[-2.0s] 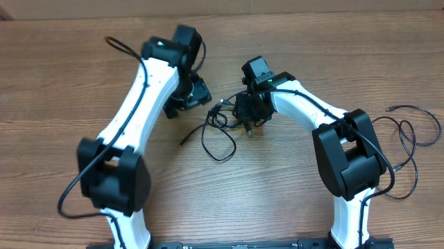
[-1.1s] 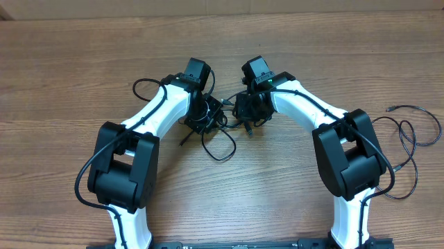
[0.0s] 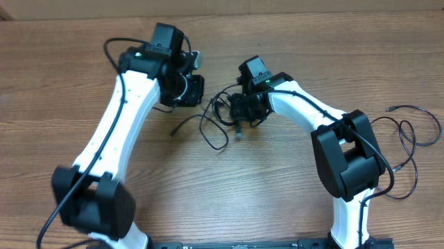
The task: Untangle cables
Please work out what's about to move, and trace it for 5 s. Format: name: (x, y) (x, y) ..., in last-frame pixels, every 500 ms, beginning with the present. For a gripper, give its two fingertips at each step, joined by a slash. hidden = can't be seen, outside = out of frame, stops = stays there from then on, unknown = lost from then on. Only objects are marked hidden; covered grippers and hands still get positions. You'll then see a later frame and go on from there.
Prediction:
tangled black cable bundle: (218, 118) (222, 122) (222, 123) (222, 124) (224, 129) (226, 134) (227, 136) (226, 136) (225, 135) (219, 132) (210, 129)
robot's left gripper: (199, 100)/(199, 100) (185, 102)/(185, 102) (190, 113)/(196, 112) (199, 119)/(200, 119) (202, 105)/(204, 105) (213, 110)/(222, 113) (220, 118)/(228, 122) (208, 113)/(220, 116) (219, 115)/(225, 118) (206, 118)/(207, 118) (200, 116)/(203, 116)
robot's right gripper: (236, 117)/(236, 117) (238, 118)/(239, 118) (224, 107)/(238, 108) (226, 123)/(239, 125) (229, 144)/(242, 144) (251, 124)/(267, 128) (259, 124)/(275, 128) (248, 129)/(264, 130) (243, 131)/(262, 130) (219, 141)/(230, 131) (207, 144)/(212, 132)

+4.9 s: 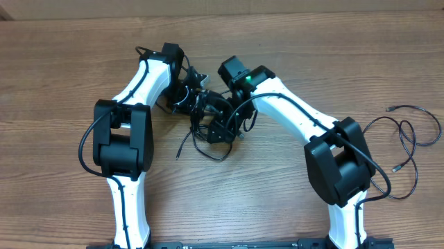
robot's right gripper: (210, 141)/(217, 129) (198, 148)/(201, 135) (200, 152)/(203, 138) (199, 153)/(203, 139) (201, 156)/(205, 142) (200, 159)/(204, 151) (203, 154)/(209, 152) (207, 146)/(215, 145) (208, 156)/(214, 149) (210, 155)/(215, 145) (202, 159)/(206, 147)

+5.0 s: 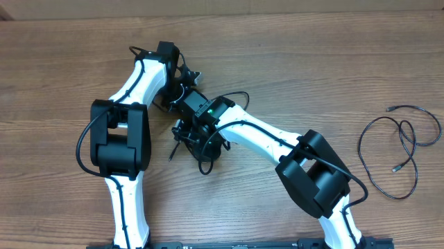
tangled black cable bundle: (207, 127) (207, 127) (207, 127) (208, 129) (211, 124) (217, 121) (229, 108) (239, 101) (248, 96) (252, 93) (238, 101)
robot's left gripper: (192, 113)/(197, 113) (192, 113)/(197, 113) (192, 113)/(197, 113) (192, 113)/(197, 113) (192, 113)/(197, 113) (192, 113)/(197, 113) (191, 113)/(196, 113) (189, 113)/(195, 113) (179, 112)/(185, 112) (154, 113)/(163, 112) (187, 110)/(197, 109)
robot's right gripper: (202, 159)/(206, 147) (196, 156)/(200, 146) (197, 155)/(199, 150) (200, 154)/(200, 154) (205, 130)/(205, 130) (226, 108)/(226, 108) (250, 84)/(250, 84) (267, 88)/(267, 88) (286, 73)/(286, 73) (285, 76)/(285, 76) (261, 84)/(261, 84)

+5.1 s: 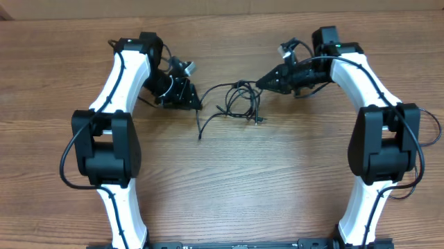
tangled black cable bundle: (235, 102) (228, 107) (228, 106) (228, 106) (226, 107) (223, 107) (221, 108) stops
robot's left gripper: (194, 108)/(203, 107) (209, 97)/(215, 98) (220, 95)/(228, 95) (219, 93)/(230, 92) (221, 93)/(230, 93) (223, 93)/(223, 93) (214, 101)/(214, 101) (214, 97)/(215, 97) stops
robot's right gripper: (257, 86)/(257, 86) (244, 91)/(244, 91) (244, 91)/(244, 91) (243, 91)/(243, 91) (243, 91)/(243, 91) (240, 93)/(240, 93) (239, 91)/(240, 91) (242, 93)/(245, 95) (231, 103)/(236, 104) (232, 99)/(237, 100) (237, 99)/(242, 100)

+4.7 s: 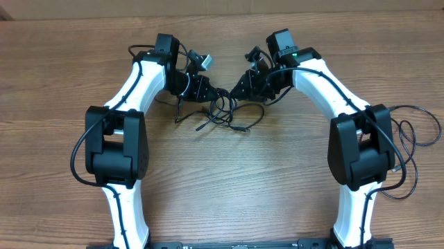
robot's right gripper: (233, 96)/(238, 97) (235, 101)/(240, 103) (227, 100)/(231, 102) (225, 100)/(229, 102) (216, 99)/(220, 101) (214, 99)/(217, 100) (232, 94)/(235, 96) (218, 104)/(222, 106) (219, 102)/(219, 102) (221, 95)/(221, 95) (220, 94)/(220, 94)

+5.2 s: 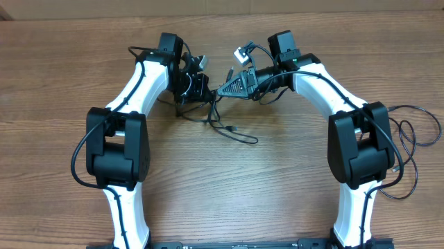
tangled black cable bundle: (216, 113) (214, 114) (213, 114) (212, 114) (211, 115) (211, 116) (208, 118) (206, 127) (210, 122) (212, 118) (214, 118)
robot's left gripper: (211, 98)/(211, 98) (203, 99)/(203, 99) (199, 99)/(199, 99) (196, 99)/(196, 99) (206, 100)/(206, 100) (200, 98)/(200, 98) (187, 94)/(187, 94) (186, 96)/(186, 96) (181, 91)/(183, 95) (185, 100)/(194, 101) (191, 111)/(195, 111)
robot's right gripper: (220, 93)/(220, 93) (235, 105)/(235, 105) (243, 109)/(252, 111) (240, 96)/(253, 97) (229, 97)/(233, 97) (234, 103)/(234, 103) (245, 105)/(245, 105) (246, 105)/(246, 105) (230, 107)/(236, 106) (224, 103)/(233, 102) (228, 113)/(252, 110)

